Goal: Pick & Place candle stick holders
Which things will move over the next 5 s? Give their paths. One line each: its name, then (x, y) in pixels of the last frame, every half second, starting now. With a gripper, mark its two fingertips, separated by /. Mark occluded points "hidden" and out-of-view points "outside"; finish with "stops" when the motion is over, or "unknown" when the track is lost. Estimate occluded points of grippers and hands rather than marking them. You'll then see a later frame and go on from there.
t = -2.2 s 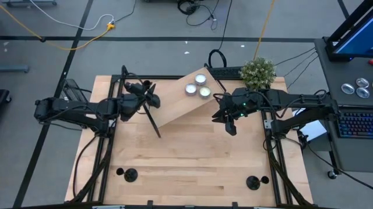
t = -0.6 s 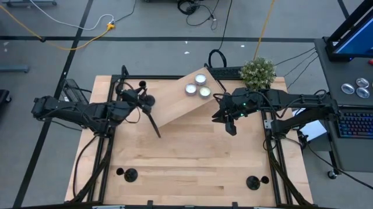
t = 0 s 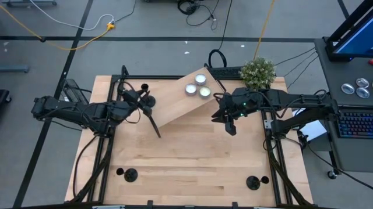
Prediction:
robot's left gripper: (147, 88)/(150, 91) (147, 87)/(149, 88) (147, 83)/(149, 84) (151, 83)/(153, 84) (154, 84)/(156, 85) (152, 83)/(156, 86) (149, 82)/(158, 88) (142, 82)/(151, 88) (148, 93)/(154, 101) (147, 126)/(148, 135) (111, 150)/(116, 158)

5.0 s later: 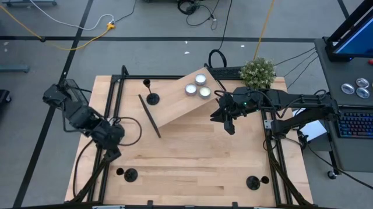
black candlestick holder: (127, 174) (127, 174) (127, 174) (127, 174) (127, 174) (135, 169) (148, 162) (157, 137) (163, 114) (164, 108) (163, 104)
robot's left gripper: (111, 150)/(116, 158) (113, 159)/(120, 167) (114, 160)/(122, 168) (111, 162)/(119, 169) (112, 163)/(120, 171) (119, 167)/(121, 169) (136, 164)/(136, 165) (156, 134)/(156, 135) (151, 107)/(152, 107) (158, 101)/(158, 102) (156, 104)/(157, 104)
robot's right gripper: (210, 120)/(210, 117) (210, 120)/(210, 117) (217, 117)/(217, 114) (228, 119)/(228, 117) stops

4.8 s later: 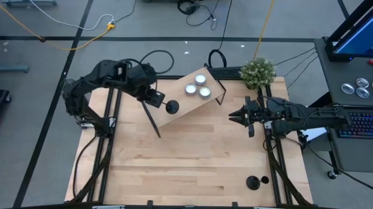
black candlestick holder: (164, 103) (161, 104) (158, 105) stops
robot's left gripper: (157, 99)/(157, 100) (153, 103)/(153, 103) (148, 105)/(149, 105) (147, 104)/(147, 105) (147, 104)/(148, 104) (147, 103)/(148, 103) (149, 101)/(150, 102) (149, 100)/(151, 101) (147, 98)/(153, 100) (145, 97)/(150, 98) (134, 92)/(139, 95)

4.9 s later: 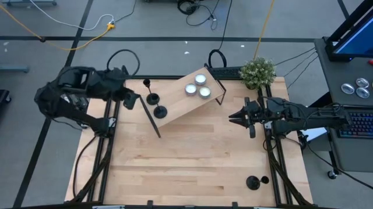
robot's left gripper: (135, 92)/(140, 95) (132, 102)/(137, 106) (136, 115)/(140, 120) (138, 121)/(141, 127) (135, 119)/(136, 125) (131, 115)/(131, 121) (138, 124)/(138, 128) (142, 123)/(142, 126) stops
robot's right gripper: (229, 120)/(229, 117) (231, 129)/(230, 126) (238, 140)/(237, 137) (253, 161)/(252, 158) (261, 163)/(261, 160) (262, 162)/(262, 159) (262, 162)/(263, 159) (264, 163)/(265, 160) (264, 166)/(265, 163) (267, 167)/(270, 164) (272, 177)/(276, 172)

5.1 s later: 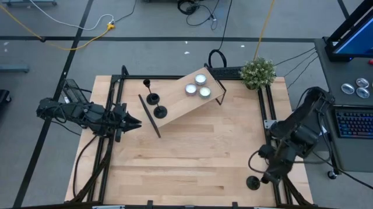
black candlestick holder: (257, 182) (257, 182) (257, 182) (257, 182) (257, 182) (257, 181) (250, 177) (225, 167) (205, 161) (194, 160) (184, 161)
robot's left gripper: (143, 123)/(142, 126) (143, 123)/(142, 126) (143, 123)/(142, 126) (143, 123)/(142, 126) (142, 123)/(142, 126) (143, 122)/(143, 125) (148, 124)/(148, 127) (149, 128)/(149, 131) (152, 145)/(151, 148) (161, 153)/(161, 157) (172, 162)/(172, 165)
robot's right gripper: (273, 180)/(277, 175) (267, 182)/(271, 177) (267, 182)/(271, 177) (266, 181)/(270, 176) (265, 183)/(269, 178) (265, 181)/(265, 180) (253, 173)/(253, 172) (231, 163)/(231, 163) (213, 153)/(213, 153) (205, 154)/(205, 153) (192, 153)/(192, 153)

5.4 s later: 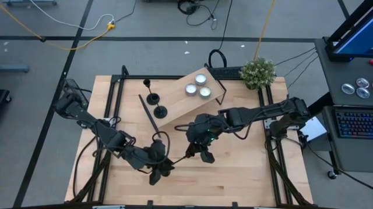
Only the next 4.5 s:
black candlestick holder: (176, 162) (177, 164) (177, 164) (178, 165) (179, 167) (177, 169) (171, 156) (162, 131) (153, 107) (145, 75)
robot's left gripper: (175, 165)/(175, 168) (176, 164)/(176, 167) (177, 158)/(178, 167) (184, 163)/(185, 171) (186, 164)/(186, 165) (185, 166)/(185, 166) (177, 173)/(177, 173) (170, 153)/(170, 154) (159, 103)/(160, 104) (150, 67)/(150, 68)
robot's right gripper: (187, 155)/(187, 154) (187, 156)/(186, 156) (187, 156)/(187, 156) (188, 157)/(188, 157) (189, 159)/(189, 159) (188, 161)/(187, 156) (190, 160)/(188, 155) (198, 157)/(196, 152) (201, 159)/(201, 158) (200, 152)/(200, 152)

